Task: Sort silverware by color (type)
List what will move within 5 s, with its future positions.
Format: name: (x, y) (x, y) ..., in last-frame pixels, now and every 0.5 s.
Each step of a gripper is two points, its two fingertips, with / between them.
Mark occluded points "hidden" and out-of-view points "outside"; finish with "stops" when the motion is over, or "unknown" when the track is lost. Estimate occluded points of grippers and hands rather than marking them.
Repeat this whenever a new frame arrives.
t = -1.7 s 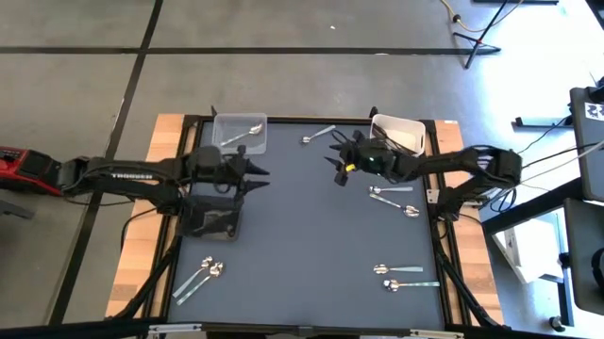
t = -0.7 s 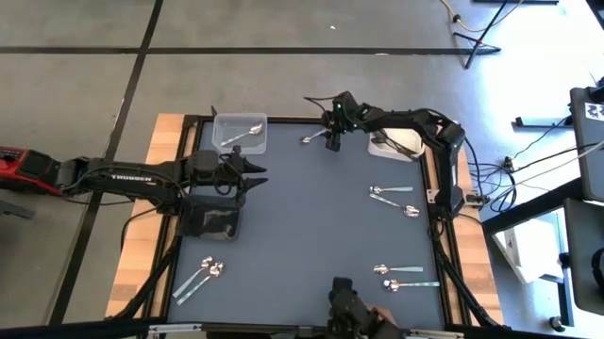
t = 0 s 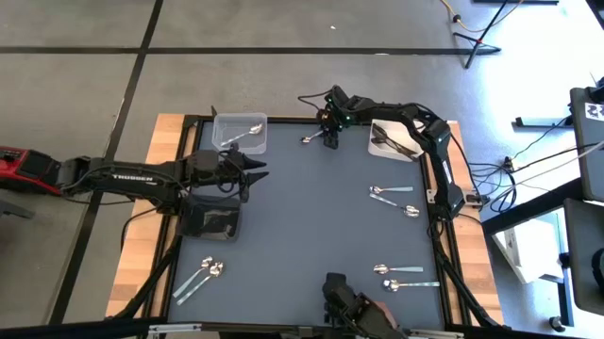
small silver spoon: (318, 135) (316, 136) (314, 140) (316, 155) (316, 167) (316, 167) (315, 167) (315, 169) (312, 178) (311, 187) (302, 204)
robot's left gripper: (267, 165)/(269, 172) (268, 158)/(270, 166) (268, 154)/(270, 162) (268, 157)/(270, 165) (268, 156)/(270, 164) (268, 157)/(270, 165) (268, 157)/(270, 165) (270, 160)/(271, 168) (276, 170)/(277, 178) (275, 182)/(277, 190) (281, 193)/(283, 201)
robot's right gripper: (319, 138)/(320, 131) (320, 135)/(320, 135) (315, 142)/(315, 141) (320, 154)/(320, 153) (320, 174)/(320, 174) (321, 167)/(321, 159) (322, 171)/(322, 167) (323, 172)/(323, 172) (319, 178)/(319, 178) (320, 188)/(320, 188) (305, 200)/(305, 199)

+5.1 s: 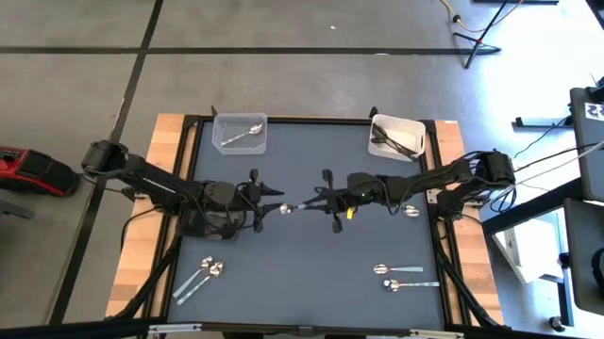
small silver spoon: (300, 207) (297, 210) (295, 211) (291, 212) (284, 211) (273, 208) (265, 204) (252, 202) hidden hidden hidden
robot's left gripper: (285, 195)/(286, 204) (291, 207)/(291, 216) (292, 205)/(291, 215) (294, 207)/(293, 216) (293, 211)/(293, 213) (285, 209)/(285, 211) (276, 203)/(276, 205) (268, 204)/(268, 206) (245, 207)/(245, 209) (219, 215)/(220, 216) (207, 218)/(208, 220)
robot's right gripper: (304, 206)/(304, 206) (299, 210)/(299, 210) (295, 210)/(295, 210) (290, 211)/(290, 210) (290, 213)/(290, 208) (319, 221)/(316, 209) (347, 242)/(343, 230) (352, 213)/(352, 201) (360, 204)/(362, 193) stops

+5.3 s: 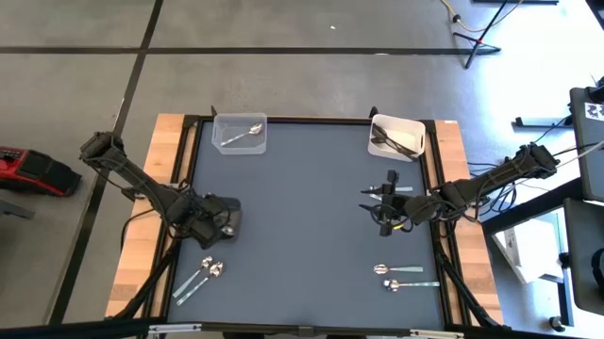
long silver spoon: (395, 205) (395, 205) (395, 205) (395, 205) (396, 206) (397, 206) (397, 206) (389, 207) (378, 204) (367, 201) (367, 201)
robot's left gripper: (205, 217)/(208, 223) (246, 210)/(248, 218) (274, 216)/(276, 223) (277, 215)/(279, 223) stops
robot's right gripper: (360, 204)/(361, 193) (360, 205)/(361, 193) (366, 195)/(370, 184) (375, 179)/(381, 171) (374, 194)/(379, 187) (376, 198)/(382, 191) (376, 197)/(378, 194) (371, 195)/(372, 194) (352, 193)/(352, 191) (342, 202)/(343, 192) (361, 206)/(364, 197)

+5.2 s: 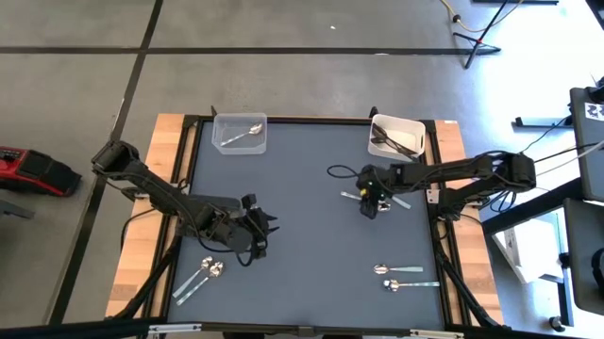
long silver spoon: (367, 201) (357, 200) (346, 199) (337, 204) (332, 216) (327, 223) (323, 221) (320, 221) (314, 223) (289, 210) (260, 179)
robot's left gripper: (278, 219)/(279, 227) (278, 219)/(279, 226) (279, 216)/(281, 223) (297, 223)/(297, 231) (303, 222)/(303, 232) (308, 221)/(309, 234) (309, 219)/(310, 232) (309, 221)/(310, 226) (309, 224)/(309, 226) (291, 216)/(292, 219) (252, 168)/(253, 170)
robot's right gripper: (360, 203)/(364, 194) (358, 200)/(361, 193) (346, 191)/(346, 190) (326, 210)/(326, 210) (323, 229)/(322, 229) (316, 227)/(316, 227) (311, 225)/(310, 224) (310, 223)/(310, 223) (311, 226)/(309, 219) (331, 224)/(328, 214) (336, 225)/(333, 215)

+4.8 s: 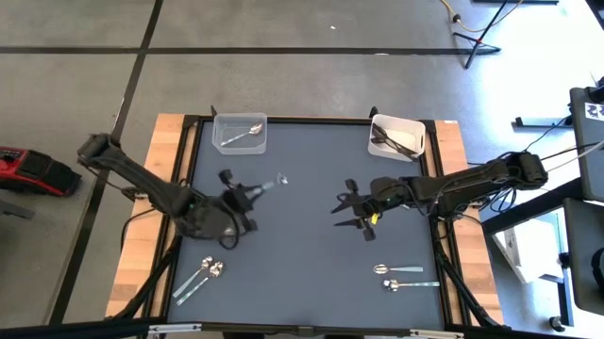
long silver spoon: (265, 187) (253, 165) (242, 143) (239, 134) (241, 138) stops
robot's left gripper: (265, 186)/(266, 188) (237, 147)/(238, 148) (237, 134)/(239, 135) (243, 135)/(245, 136) (241, 135)/(246, 139) (253, 162)/(256, 169) (257, 230)/(258, 237) (231, 291)/(233, 298) (195, 290)/(199, 296) (197, 286)/(201, 292) (199, 286)/(200, 287)
robot's right gripper: (335, 225)/(331, 214) (335, 222)/(332, 211) (333, 217)/(331, 206) (333, 217)/(331, 206) (332, 217)/(330, 207) (332, 218)/(330, 207) (337, 242)/(335, 231) (347, 264)/(344, 253) (349, 271)/(347, 259) (345, 275)/(344, 264) (345, 276)/(343, 264)

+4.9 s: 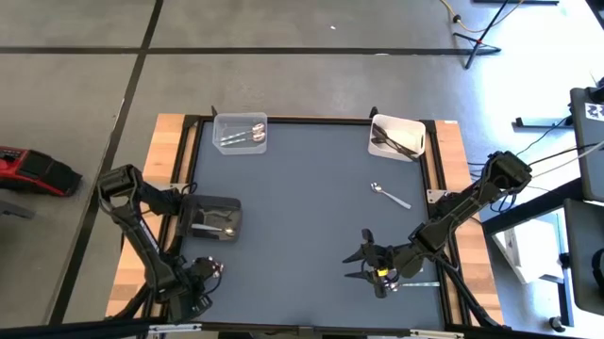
long silver spoon: (201, 282) (213, 290) (230, 290) (249, 277) (269, 261) (274, 222) (257, 159) (238, 132) stops
robot's left gripper: (199, 286)/(200, 287) (210, 293)/(210, 294) (228, 290)/(229, 292) (247, 280)/(247, 281) (270, 260)/(270, 261) (279, 219)/(278, 221) (259, 157)/(259, 158) (244, 132)/(245, 133) (239, 127)/(240, 128) stops
robot's right gripper: (345, 276)/(343, 264) (343, 278)/(341, 266) (343, 280)/(341, 267) (343, 280)/(341, 267) (336, 264)/(334, 252) (327, 231)/(327, 219) (322, 198)/(323, 187) (321, 163)/(323, 152) (327, 153)/(328, 143) stops

